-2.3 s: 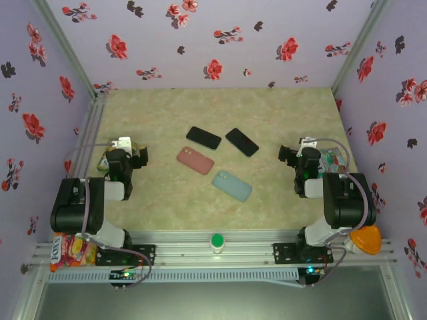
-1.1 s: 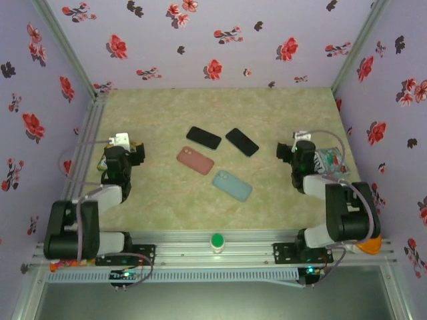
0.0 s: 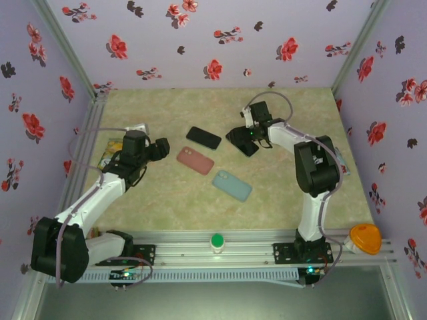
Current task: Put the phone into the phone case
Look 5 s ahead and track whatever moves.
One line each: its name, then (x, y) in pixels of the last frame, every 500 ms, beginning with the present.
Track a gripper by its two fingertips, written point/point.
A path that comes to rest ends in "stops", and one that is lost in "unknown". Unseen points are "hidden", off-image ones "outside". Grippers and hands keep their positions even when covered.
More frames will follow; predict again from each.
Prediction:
black smartphone: (242, 142) (242, 142) (242, 143) (238, 146) (238, 146) (238, 146) (238, 146) (238, 149) (239, 151) (238, 155) (233, 163)
robot's left gripper: (147, 146)/(164, 142) (146, 149)/(164, 144) (144, 150)/(162, 145) (143, 149)/(161, 145) (143, 150)/(161, 145) (143, 151)/(161, 146) (147, 153)/(165, 149) (159, 146)/(174, 142) (184, 132)/(193, 131) (204, 128)/(211, 127) (210, 142)/(215, 140)
robot's right gripper: (234, 138)/(253, 134) (232, 142)/(250, 137) (230, 146)/(249, 141) (228, 151)/(247, 145) (228, 148)/(246, 141) (230, 150)/(246, 144) (231, 150)/(244, 145) (233, 152)/(245, 147) (234, 151)/(246, 147) (232, 160)/(245, 154) (228, 167)/(240, 160)

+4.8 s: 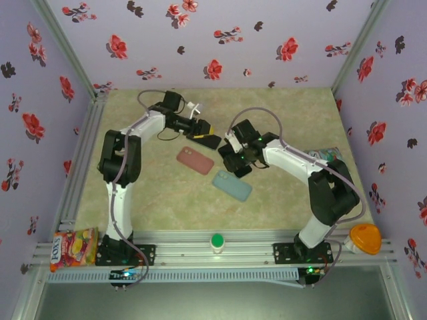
black smartphone: (235, 161) (230, 165) (228, 167) (228, 167) (228, 167) (228, 167) (228, 168) (228, 162) (228, 151) (230, 140) (231, 141)
robot's left gripper: (208, 135)/(214, 133) (212, 149)/(216, 147) (214, 157)/(218, 154) (215, 158)/(218, 156) (217, 160)/(220, 158) (218, 160)/(219, 159) (220, 158)/(220, 158) (221, 156)/(222, 156) (220, 143)/(221, 143) (217, 136)/(218, 135) (217, 137)/(218, 137)
robot's right gripper: (229, 165)/(242, 158) (224, 170)/(236, 162) (222, 172)/(234, 164) (223, 172)/(234, 164) (223, 172)/(234, 164) (223, 172)/(234, 164) (224, 172)/(235, 164) (226, 171)/(240, 161) (243, 163)/(260, 162) (249, 153)/(258, 159) (246, 146)/(251, 152)

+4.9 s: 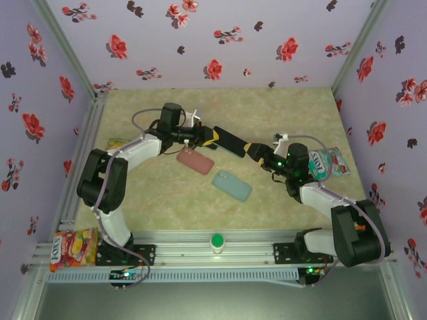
black smartphone: (230, 141) (234, 140) (237, 142) (237, 142) (237, 144) (236, 146) (235, 149) (234, 154) (235, 166) (242, 179) (246, 188)
robot's left gripper: (217, 138)/(218, 137) (221, 136)/(222, 136) (224, 139)/(224, 138) (225, 139)/(226, 138) (223, 140)/(224, 140) (221, 143)/(224, 141) (219, 147)/(223, 144) (218, 146)/(223, 143) (209, 149)/(214, 147) (199, 161)/(204, 160) (202, 169)/(207, 168)
robot's right gripper: (246, 147)/(252, 153) (245, 147)/(250, 153) (245, 146)/(248, 150) (244, 146)/(247, 149) (244, 148)/(245, 150) (244, 150)/(245, 152) (242, 156)/(243, 157) (242, 161)/(242, 161) (242, 170)/(243, 171) (251, 185)/(252, 186) (252, 192)/(253, 193)

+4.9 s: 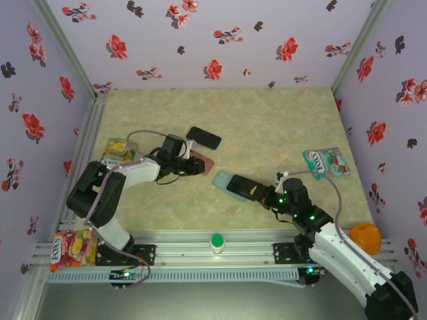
black smartphone: (246, 188) (244, 189) (242, 187) (240, 186) (237, 185) (235, 183) (232, 181) stops
robot's left gripper: (201, 169)/(206, 168) (208, 170)/(212, 170) (210, 174)/(215, 174) (212, 174)/(218, 174) (215, 173)/(221, 172) (215, 173)/(222, 172) (216, 172)/(222, 172) (216, 173)/(221, 172) (213, 176)/(219, 175) (213, 179)/(219, 178) (212, 184)/(218, 183)
robot's right gripper: (252, 191)/(253, 192) (250, 191)/(251, 192) (248, 190)/(249, 191) (247, 189)/(248, 190) (244, 187)/(245, 188) (241, 184)/(242, 186) stops

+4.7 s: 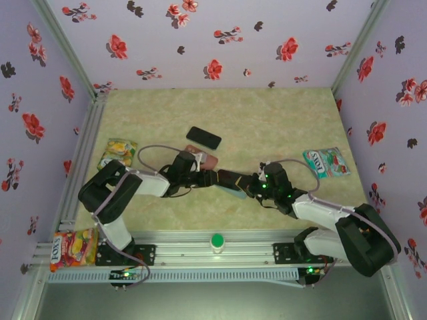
robot's left gripper: (213, 179)/(219, 179) (214, 187)/(220, 186) (209, 172)/(215, 171) (209, 177)/(215, 176) (212, 179)/(218, 178) (212, 179)/(218, 178) stops
robot's right gripper: (237, 183)/(238, 184) (238, 184)/(239, 185) (239, 184)/(240, 185) (238, 183)/(240, 184) (238, 183)/(239, 184) (238, 183)/(239, 184) (238, 185)/(241, 187) (240, 188)/(245, 193) (236, 185)/(245, 193) (236, 185)/(248, 193) (234, 183)/(251, 192)

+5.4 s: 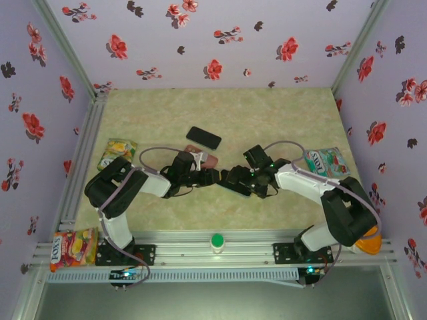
robot's right gripper: (232, 181)/(251, 191) (232, 181)/(252, 191) (233, 178)/(253, 189) (236, 177)/(256, 188) (247, 182)/(256, 187) (251, 184)/(257, 187) (250, 184)/(256, 188) (249, 184)/(255, 188) (247, 183)/(253, 187) stops

